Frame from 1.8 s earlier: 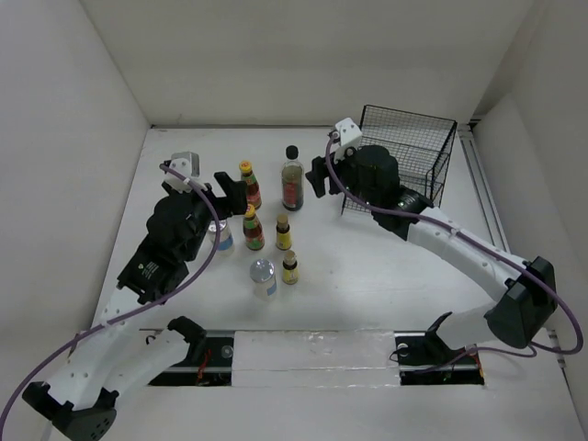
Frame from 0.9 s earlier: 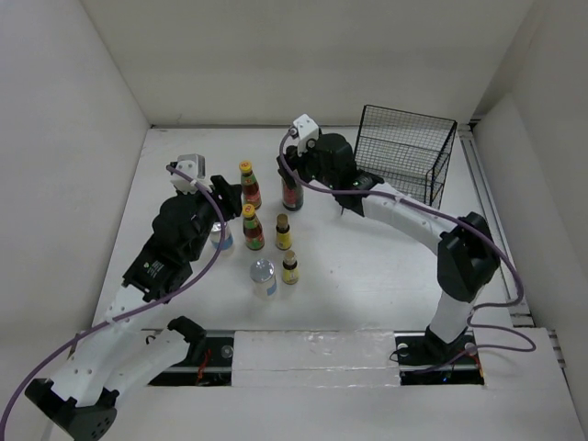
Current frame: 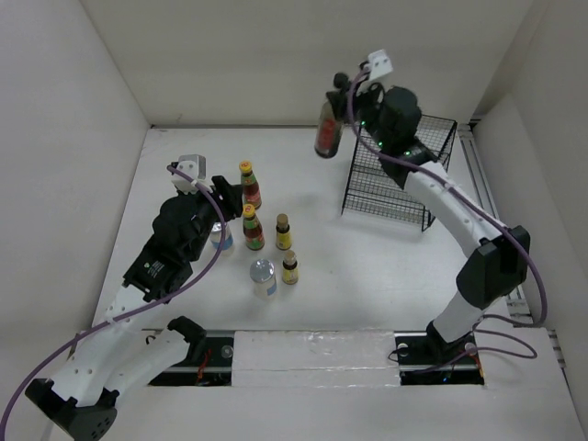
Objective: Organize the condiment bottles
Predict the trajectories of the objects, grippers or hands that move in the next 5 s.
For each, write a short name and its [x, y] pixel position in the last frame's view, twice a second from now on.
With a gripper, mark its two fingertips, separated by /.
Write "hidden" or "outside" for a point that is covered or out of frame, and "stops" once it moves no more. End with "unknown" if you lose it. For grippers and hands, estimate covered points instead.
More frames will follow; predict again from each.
tall dark bottle with black cap: [331, 119] [389, 79] [379, 101] [375, 124] [373, 138] stops
robot's left gripper: [221, 186]/[239, 185] [223, 185]/[240, 184] [224, 185]/[241, 184] [225, 185]/[242, 184] [226, 185]/[244, 184] [196, 186]/[227, 177] [186, 189]/[218, 176] [183, 190]/[216, 177] [180, 191]/[212, 177] [149, 201]/[175, 182] [209, 190]/[241, 186]
robot's right gripper: [328, 92]/[340, 87] [392, 39]/[406, 37] [382, 67]/[394, 65] [372, 113]/[383, 111] [365, 113]/[387, 112] [332, 127]/[337, 125] [261, 260]/[266, 227] [258, 282]/[260, 249] [258, 287]/[260, 255] [257, 274]/[261, 252] [368, 105]/[395, 96]

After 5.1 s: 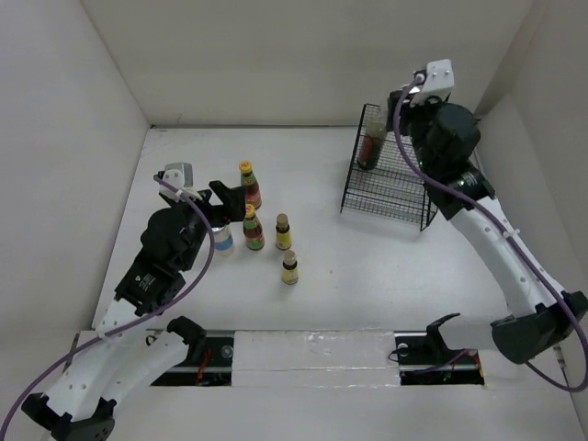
silver-lidded shaker with blue label: hidden [424, 111] [411, 117] [402, 136] [398, 148] stops
red sauce bottle with yellow cap: [253, 229] [253, 229] [253, 229] [253, 229] [253, 229] [253, 229] [253, 229] [252, 229] [250, 227] [254, 222] [382, 123]
robot's left gripper: [209, 189]/[242, 186] [209, 188]/[241, 185] [210, 188]/[242, 185] [210, 188]/[242, 185] [210, 187]/[242, 185] [208, 187]/[241, 184] [173, 190]/[204, 178] [171, 191]/[201, 178] [173, 191]/[203, 178] stops
robot's right gripper: [388, 97]/[415, 92] [420, 97]/[444, 96] [409, 103]/[432, 101] [397, 122]/[418, 121] [393, 133]/[412, 132] [393, 124]/[419, 123] [301, 150]/[315, 138] [248, 212]/[258, 188] [237, 225]/[243, 205] [245, 208]/[250, 198] [388, 92]/[402, 87]

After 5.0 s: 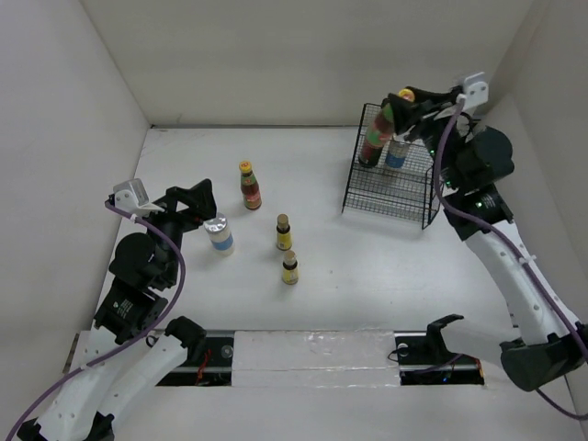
red sauce bottle with yellow cap: [386, 120] [420, 119] [444, 115] [444, 118] [430, 145] [424, 151] [423, 152] [423, 152] [423, 152] [423, 152] hidden
red sauce bottle with yellow cap: [250, 186] [250, 186] [250, 186] [250, 186] [250, 186] [250, 186] [250, 186] [250, 186] [250, 186] [247, 186] [317, 133]
robot's right gripper: [388, 92]/[403, 87] [436, 96]/[450, 97] [456, 67]/[471, 68] [448, 81]/[461, 82] [435, 113]/[448, 114] [429, 128]/[441, 130] [436, 106]/[457, 108] [312, 120]/[323, 111] [241, 184]/[253, 163] [235, 175]/[241, 167] [281, 135]/[289, 127]

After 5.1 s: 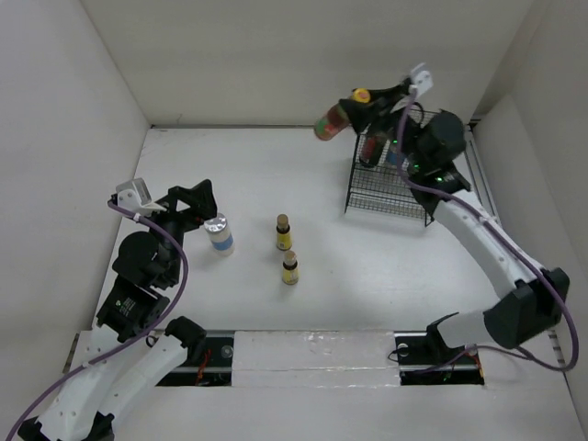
red sauce bottle with yellow cap: [339, 117] [381, 126] [381, 138] [380, 133] [374, 160] [374, 163] stops
silver-lidded shaker with blue label: [220, 234] [220, 234] [220, 234] [220, 234] [220, 234] [220, 234] [220, 234] [220, 234] [220, 234] [223, 224] [232, 201]
robot's left gripper: [176, 191]/[207, 179] [179, 190]/[211, 179] [180, 190]/[212, 179] [182, 190]/[213, 179] [183, 190]/[215, 179] [185, 190]/[216, 179] [184, 190]/[216, 179] [172, 193]/[203, 178] [162, 197]/[193, 178] stops
robot's right gripper: [337, 99]/[349, 91] [380, 102]/[392, 99] [377, 112]/[388, 109] [379, 105]/[391, 102] [371, 135]/[382, 133] [370, 141]/[382, 139] [368, 135]/[389, 131] [284, 166]/[289, 160] [229, 230]/[236, 201] [214, 250]/[219, 223] [209, 234]/[216, 216]

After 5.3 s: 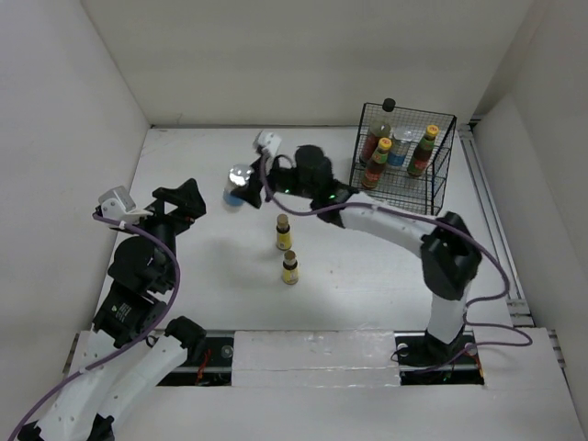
silver-lidded shaker with blue label: [237, 186] [370, 144] [411, 144] [408, 157] [396, 171] stops
small yellow-label bottle: [283, 232] [283, 232] [283, 232] [283, 232] [283, 232] [283, 232] [283, 232] [283, 232] [292, 198] [399, 146] [435, 152]
robot's left gripper: [161, 197]/[192, 178] [170, 195]/[202, 178] [174, 194]/[207, 178] stops
robot's right gripper: [231, 191]/[241, 173] [372, 126]/[393, 120] [412, 134]/[434, 134] [402, 146]/[422, 148] [389, 159]/[410, 160] [402, 137]/[412, 137] [285, 219]/[303, 202] [272, 226]/[282, 213] [277, 207]/[284, 200] [412, 110]/[425, 109] [442, 137]/[454, 138]

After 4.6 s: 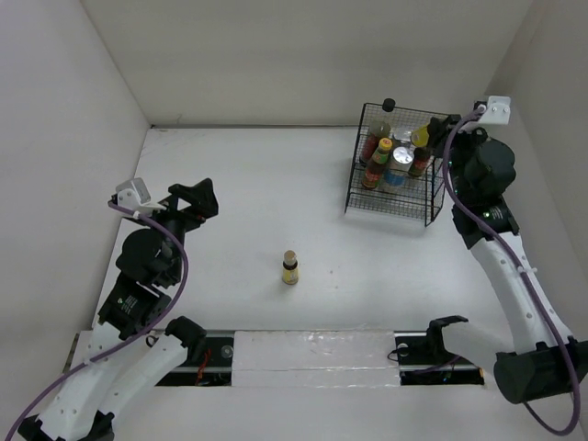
small yellow-label bottle: [429, 133] [436, 158] [425, 164] [420, 173] [418, 175] [417, 175] [417, 175] [417, 175] hidden hidden [417, 175]
small yellow-label bottle: [289, 268] [289, 268] [289, 268] [289, 268] [289, 268] [289, 268] [289, 268] [298, 245] [356, 188] [375, 177] [369, 188]
robot's left gripper: [176, 193]/[208, 178] [179, 192]/[212, 178] [181, 192]/[214, 178] [183, 192]/[216, 178] [183, 192]/[216, 178] [183, 191]/[213, 178] [183, 191]/[213, 178] [182, 191]/[213, 178] [184, 191]/[215, 179] [186, 190]/[218, 178] [189, 190]/[221, 178]
robot's right gripper: [433, 116]/[446, 117] [438, 138]/[450, 140] [428, 145]/[439, 147] [422, 155]/[432, 156] [425, 142]/[444, 145] [312, 190]/[327, 176] [278, 267]/[288, 238] [285, 248]/[290, 239] [358, 159]/[368, 155] [373, 159]/[383, 156] [364, 171]/[374, 168]

